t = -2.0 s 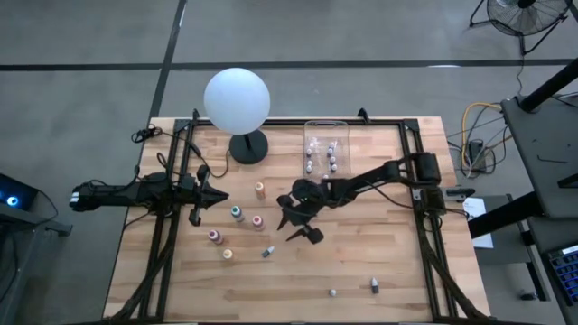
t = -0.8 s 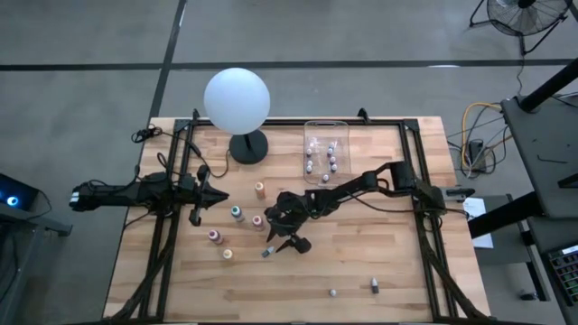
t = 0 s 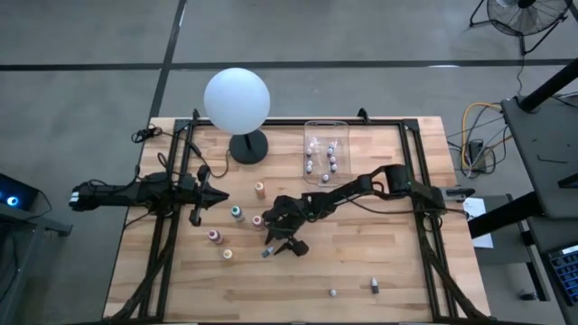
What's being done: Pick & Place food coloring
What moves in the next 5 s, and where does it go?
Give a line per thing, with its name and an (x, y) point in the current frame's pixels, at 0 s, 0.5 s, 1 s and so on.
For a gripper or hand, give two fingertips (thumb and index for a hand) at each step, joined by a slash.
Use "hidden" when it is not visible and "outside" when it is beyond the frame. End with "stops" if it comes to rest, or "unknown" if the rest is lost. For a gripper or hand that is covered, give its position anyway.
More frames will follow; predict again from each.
small food coloring bottle with white cap: (267, 252) (267, 252) (267, 252) (268, 251) (272, 249) (285, 237) (302, 208) (313, 181) hidden hidden hidden
human hand: outside outside outside outside outside outside outside outside (360, 320)/(368, 310) (347, 316)/(359, 298) (334, 309)/(346, 288)
robot's right gripper: (273, 254)/(266, 245) (274, 254)/(268, 247) (273, 253)/(270, 250) (273, 253)/(271, 251) (275, 248)/(274, 247) (289, 236)/(288, 234) (306, 205)/(304, 203) (318, 177)/(316, 176) (326, 150)/(324, 149) (326, 141)/(324, 140) (324, 139)/(322, 139)

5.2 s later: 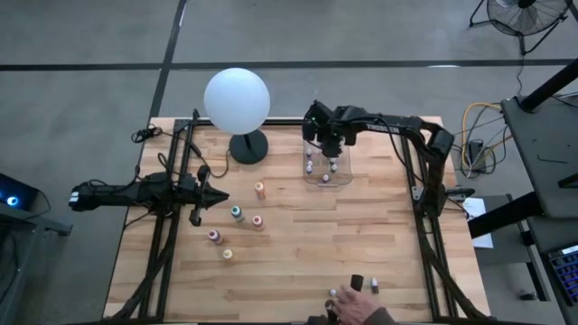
robot's right gripper: (324, 139)/(322, 139) (327, 140)/(325, 140) (325, 144)/(321, 143) (325, 143)/(318, 142) (321, 142)/(312, 138) (322, 141)/(313, 131) (326, 150)/(320, 132) (339, 169)/(340, 149) (372, 210)/(371, 189) (385, 240)/(385, 219) (385, 243)/(396, 229)

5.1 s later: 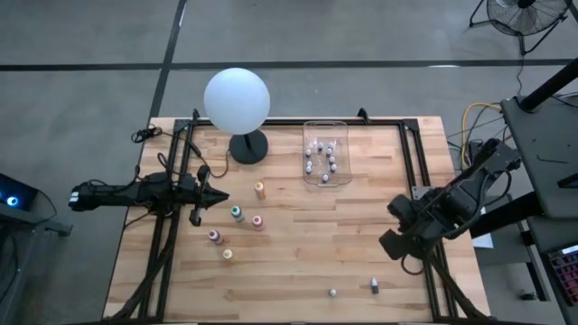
robot's right gripper: (385, 242)/(398, 231) (383, 263)/(399, 259) (375, 274)/(391, 270) (362, 284)/(377, 281) (364, 286)/(379, 284) (367, 284)/(381, 282) (367, 282)/(381, 281) (366, 285)/(379, 283) (368, 285)/(379, 284) (372, 285)/(376, 284) (370, 284)/(372, 283)

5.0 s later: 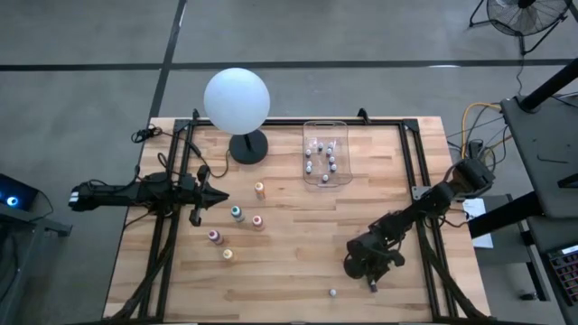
small food coloring bottle with white cap: (372, 284) (368, 269) (367, 253) hidden hidden (346, 181) (343, 169) hidden hidden hidden hidden
robot's right gripper: (370, 284)/(372, 283) (364, 267)/(366, 266) (365, 249)/(365, 248) (355, 232)/(355, 230) (352, 202)/(352, 200) (340, 184)/(340, 181) (337, 158)/(338, 156) (326, 130)/(326, 128) (318, 124)/(319, 122) (317, 133)/(318, 131) (317, 143)/(318, 142)

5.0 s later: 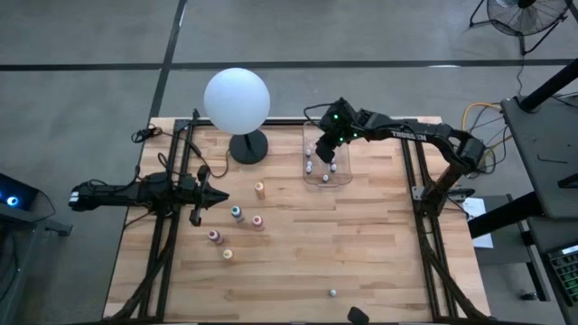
robot's right gripper: (317, 143)/(318, 142) (314, 146)/(314, 145) (313, 146)/(314, 145) (309, 144)/(310, 142) (308, 140)/(309, 139) (310, 153)/(310, 151) (311, 156)/(311, 154) (312, 159)/(313, 154) (313, 153)/(314, 147) (316, 149)/(317, 142) (325, 167)/(324, 153)

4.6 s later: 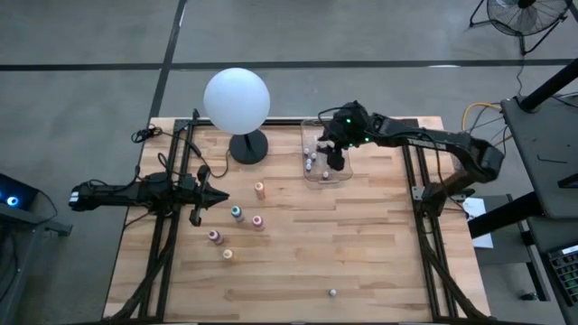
robot's right gripper: (316, 151)/(318, 142) (329, 176)/(327, 160) (348, 240)/(337, 224) (352, 280)/(343, 263) (340, 296)/(334, 280) (336, 302)/(329, 288) (335, 300)/(329, 288) (333, 296)/(331, 291) (336, 287)/(334, 284) (339, 262)/(337, 259) (336, 223)/(335, 220)

